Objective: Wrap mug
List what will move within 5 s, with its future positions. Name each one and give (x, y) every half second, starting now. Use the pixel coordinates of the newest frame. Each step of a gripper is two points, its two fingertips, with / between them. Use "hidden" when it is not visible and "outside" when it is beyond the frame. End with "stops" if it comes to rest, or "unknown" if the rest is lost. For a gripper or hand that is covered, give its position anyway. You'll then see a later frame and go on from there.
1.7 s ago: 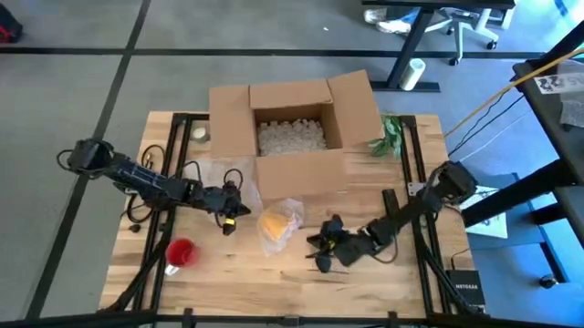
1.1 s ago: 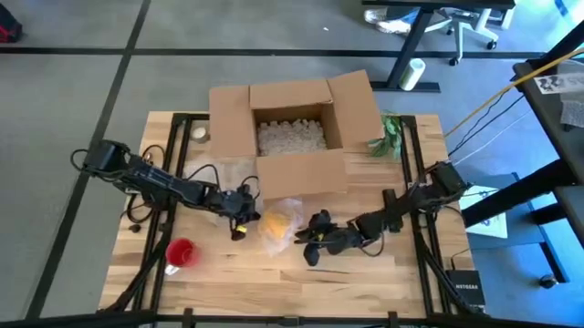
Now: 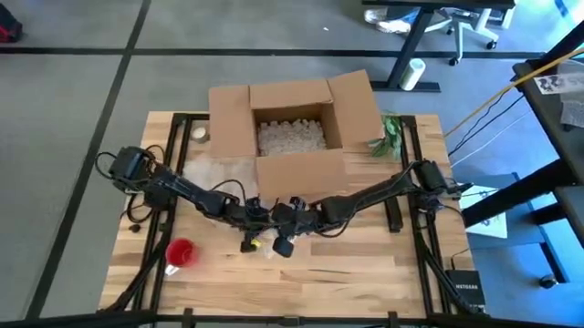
bubble-wrapped yellow mug: (276, 228) (274, 228) (273, 228) (273, 229) (275, 229) (288, 235) (308, 243) (318, 237) (284, 185) (280, 116) (294, 128)
left gripper: (272, 221)/(272, 216) (261, 215)/(261, 211) (251, 211)/(251, 208) (245, 209)/(245, 206) (242, 209)/(242, 206) (241, 210)/(241, 208) (242, 211)/(242, 209) (242, 211)/(242, 209) (242, 211)/(242, 209) (244, 203)/(244, 200) (246, 190)/(246, 188)
right gripper: (268, 231)/(269, 214) (264, 229)/(267, 213) (266, 229)/(268, 215) (270, 228)/(271, 218) (274, 227)/(274, 220) (284, 232)/(285, 226) (300, 240)/(300, 234) (316, 235)/(316, 230) (288, 194)/(288, 189) (282, 125)/(283, 119) (294, 128)/(296, 123)

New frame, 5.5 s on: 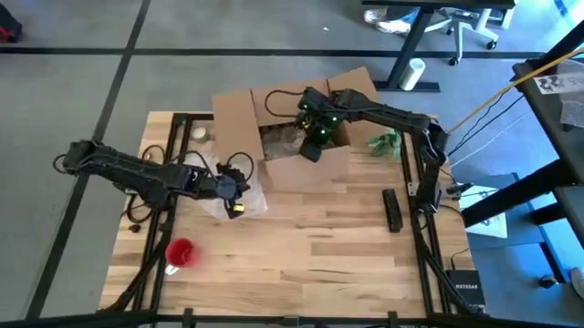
left gripper: (250, 188)/(250, 185) (249, 187)/(249, 185) (247, 187)/(247, 184) (244, 186)/(244, 183) (228, 182)/(228, 179) (217, 188)/(217, 186) (213, 192)/(213, 190) (212, 194)/(212, 191) stops
right gripper: (299, 132)/(301, 127) (296, 130)/(300, 121) (293, 128)/(299, 116) (290, 129)/(297, 115) (280, 166)/(284, 152) (262, 220)/(266, 205) (249, 226)/(253, 212) (239, 206)/(243, 191) (231, 213)/(235, 199) (224, 226)/(228, 210) (222, 221)/(227, 206)

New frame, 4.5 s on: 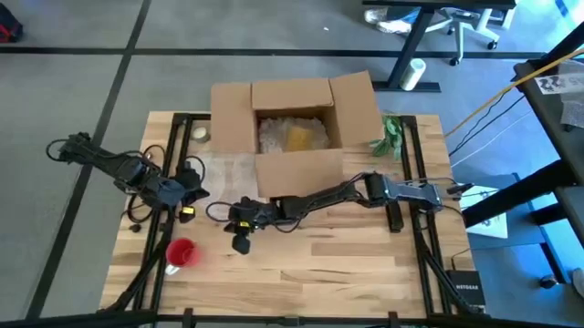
bubble wrap sheet: (224, 187) (224, 187) (224, 187) (226, 189) (237, 218) (263, 232) (288, 242) (284, 240) (272, 235) stops
left gripper: (210, 195)/(210, 192) (210, 196)/(210, 194) (214, 200)/(214, 197) (217, 201)/(217, 199) (218, 206)/(218, 203) (217, 214)/(217, 211) (216, 223)/(216, 220) (214, 229)/(214, 226) (213, 234)/(213, 231) (213, 239)/(215, 231) (215, 243)/(218, 235)
right gripper: (224, 226)/(228, 210) (222, 221)/(227, 206) (220, 217)/(223, 209) (224, 216)/(224, 212) (246, 247)/(248, 243) (272, 256)/(275, 253) (302, 276)/(304, 273) (289, 274)/(292, 271) (266, 266)/(269, 263) (260, 264)/(263, 261) (259, 266)/(267, 260)

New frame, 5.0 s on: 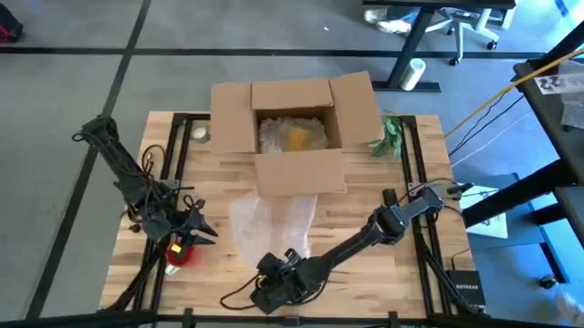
bubble wrap sheet: (272, 235) (272, 235) (272, 235) (274, 236) (277, 237) (279, 238) (282, 239) (286, 239) (292, 239) (298, 239) (307, 242)
left gripper: (215, 243)/(218, 235) (226, 248)/(229, 240) (237, 252)/(240, 244) (244, 250)/(247, 242) (247, 244)/(250, 236) (251, 241)/(253, 234) (255, 241)/(256, 237) (256, 240)/(256, 238) (255, 240)/(255, 237) (252, 239)/(252, 236) (258, 245)/(259, 242)
right gripper: (259, 266)/(267, 260) (273, 273)/(283, 265) (287, 280)/(299, 270) (287, 273)/(299, 263) (278, 257)/(288, 248) (280, 250)/(288, 243) (298, 256)/(303, 252) (307, 253)/(310, 251) (310, 244)/(314, 241) (330, 251)/(333, 248) (333, 254)/(344, 249)

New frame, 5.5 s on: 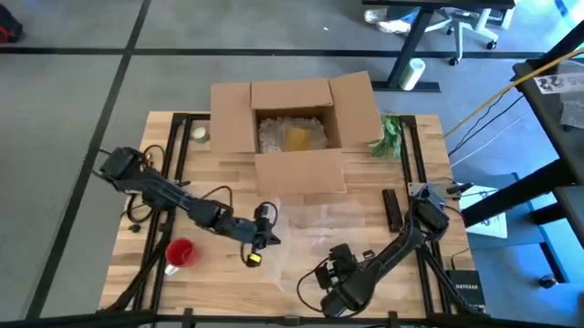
bubble wrap sheet: (310, 242) (310, 242) (304, 242) (297, 242) (292, 242) (289, 241) stops
left gripper: (280, 243)/(280, 241) (278, 244)/(280, 238) (261, 241)/(262, 238) (240, 239)/(241, 235) (246, 230)/(247, 226) (245, 231)/(248, 221) (224, 241)/(229, 231) (204, 251)/(209, 241) (193, 250)/(199, 241) (183, 245)/(191, 238) (181, 249)/(191, 243)
right gripper: (327, 254)/(340, 247) (326, 255)/(339, 248) (326, 255)/(340, 248) (328, 253)/(341, 246) (329, 252)/(343, 245) (327, 250)/(340, 242) (303, 249)/(316, 240) (279, 248)/(291, 238) (274, 250)/(286, 240) stops

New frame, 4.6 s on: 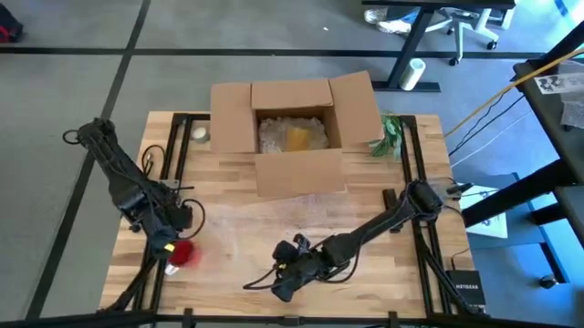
red mug with white handle: (182, 253) (182, 253) (181, 251) (179, 252) (197, 259) (234, 257) (264, 240) (271, 236) (270, 237) (275, 231) (276, 227)
left gripper: (182, 244)/(190, 237) (181, 251)/(191, 244) (181, 249)/(186, 243) (179, 249)/(184, 243) (197, 254)/(203, 249) (235, 251)/(240, 247) (266, 236)/(271, 231) (272, 233)/(277, 229) (271, 234)/(277, 230) (275, 229)/(281, 225) (274, 222)/(287, 220)
right gripper: (273, 252)/(285, 242) (273, 252)/(285, 242) (273, 252)/(285, 242) (273, 252)/(285, 242) (300, 272)/(309, 262) (338, 278)/(341, 273) (345, 256)/(347, 252) (343, 258)/(344, 255) stops

